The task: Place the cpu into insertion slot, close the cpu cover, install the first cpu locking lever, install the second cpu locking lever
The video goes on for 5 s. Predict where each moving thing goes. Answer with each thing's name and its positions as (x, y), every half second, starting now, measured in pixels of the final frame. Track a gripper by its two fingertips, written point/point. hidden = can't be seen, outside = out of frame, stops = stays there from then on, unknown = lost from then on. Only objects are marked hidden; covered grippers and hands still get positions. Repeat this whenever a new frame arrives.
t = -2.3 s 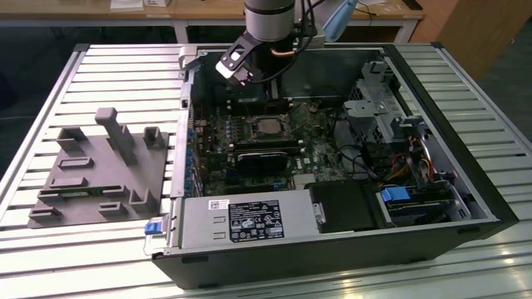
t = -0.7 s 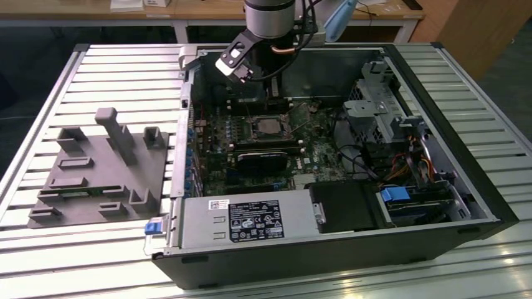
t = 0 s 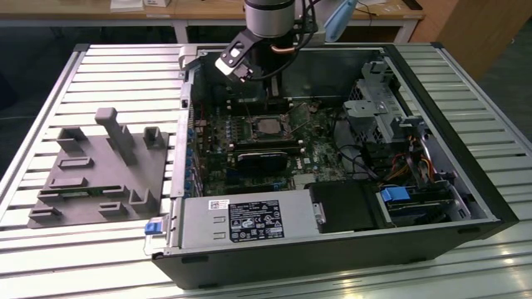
gripper: (273, 112)/(273, 112) (273, 110)/(273, 110) (273, 109)/(273, 109) (275, 109)/(275, 109) (281, 109)/(281, 109) (290, 109)/(290, 109) (298, 108)/(298, 108) (305, 108)/(305, 108) (312, 108)/(312, 108) (318, 107)/(318, 107) (318, 108)/(318, 108)

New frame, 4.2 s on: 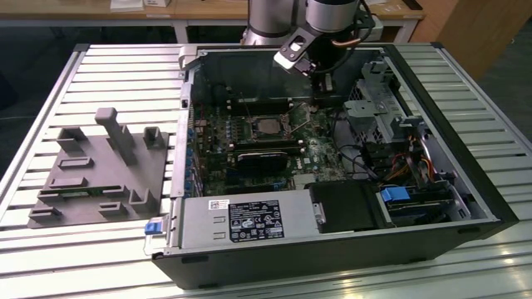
gripper: (315, 108)/(315, 107) (318, 108)/(318, 107) (318, 109)/(318, 109) (318, 111)/(318, 111) (317, 113)/(317, 113) (317, 114)/(317, 114) (317, 114)/(317, 114) (316, 114)/(316, 114) (310, 115)/(310, 115) stops

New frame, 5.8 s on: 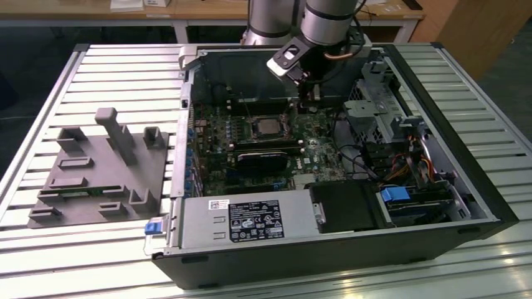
gripper: (301, 115)/(301, 115) (296, 116)/(296, 116) (293, 116)/(293, 116) (291, 116)/(291, 116) (290, 116)/(290, 116) (289, 116)/(289, 116) (285, 116)/(285, 116) (281, 117)/(281, 117) (276, 119)/(276, 119) stops

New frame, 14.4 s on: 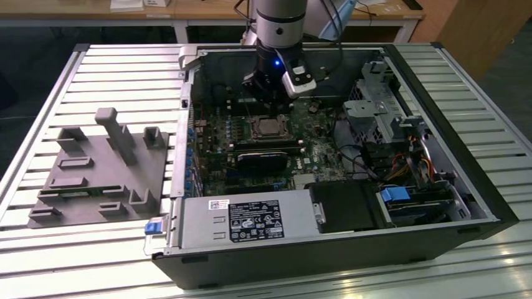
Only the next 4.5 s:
gripper: (274, 118)/(274, 118) (274, 116)/(274, 116) (274, 116)/(274, 116) (274, 116)/(274, 116) (272, 116)/(272, 116) (267, 116)/(267, 116) (260, 116)/(260, 116) (254, 117)/(253, 117) (247, 117)/(247, 117) (242, 117)/(242, 117)

